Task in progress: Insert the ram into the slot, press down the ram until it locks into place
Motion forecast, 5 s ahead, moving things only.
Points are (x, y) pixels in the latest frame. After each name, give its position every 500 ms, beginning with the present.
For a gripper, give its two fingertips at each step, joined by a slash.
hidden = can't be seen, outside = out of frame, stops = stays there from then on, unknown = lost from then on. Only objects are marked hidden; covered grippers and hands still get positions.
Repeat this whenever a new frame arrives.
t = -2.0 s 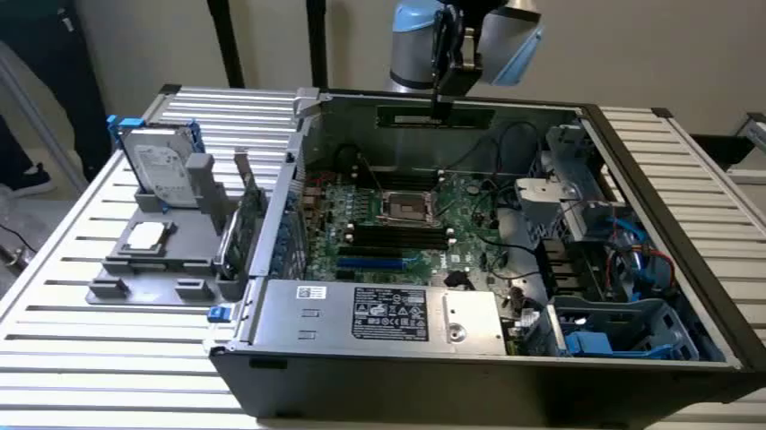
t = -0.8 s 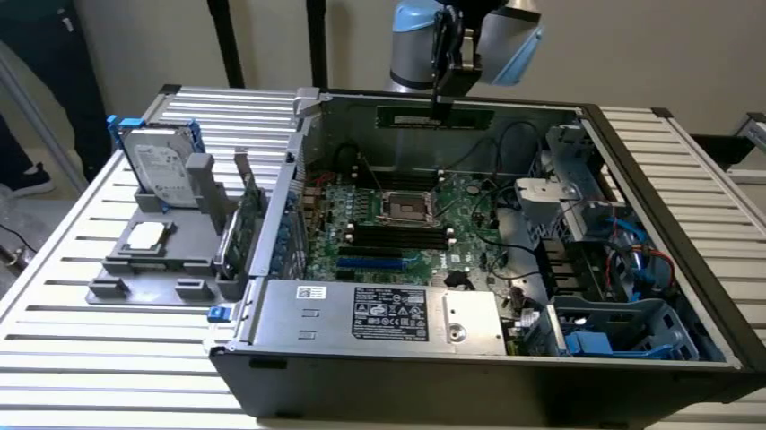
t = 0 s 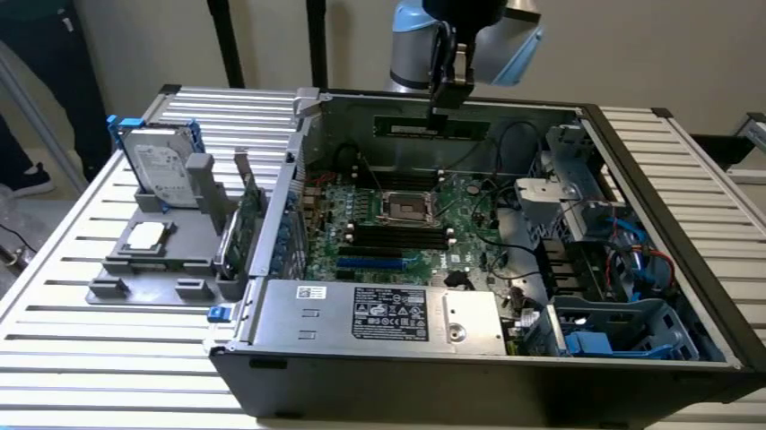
green RAM stick: (431, 128) (426, 136) (422, 145) (418, 153) (415, 160) (413, 166) (410, 173) (408, 179) (407, 184) (406, 189) (406, 195)
gripper: (439, 117)/(440, 118) (438, 123)/(438, 124) (433, 132)/(433, 133) (427, 140)/(427, 141) (420, 147)/(420, 148) (418, 153)/(418, 154) (417, 159)/(417, 160) (416, 164)/(416, 165) (415, 170)/(415, 171) (414, 175)/(414, 176) (413, 180)/(413, 181)

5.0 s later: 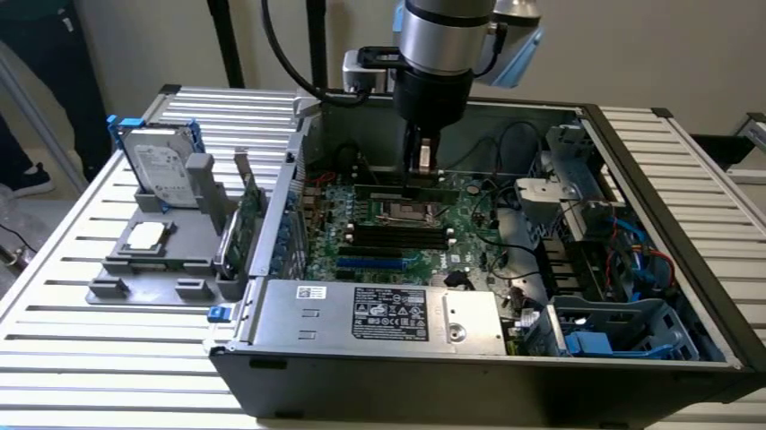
green RAM stick: (406, 195) (405, 199) (404, 205) (403, 211) (403, 216) (402, 221) (401, 226) (401, 228) stops
gripper: (413, 180)/(413, 181) (412, 185)/(412, 187) (411, 190)/(411, 192) (410, 195)/(410, 196) (409, 200)/(409, 201) (408, 204)/(408, 206) (407, 209)/(407, 210) (407, 213)/(407, 215) stops

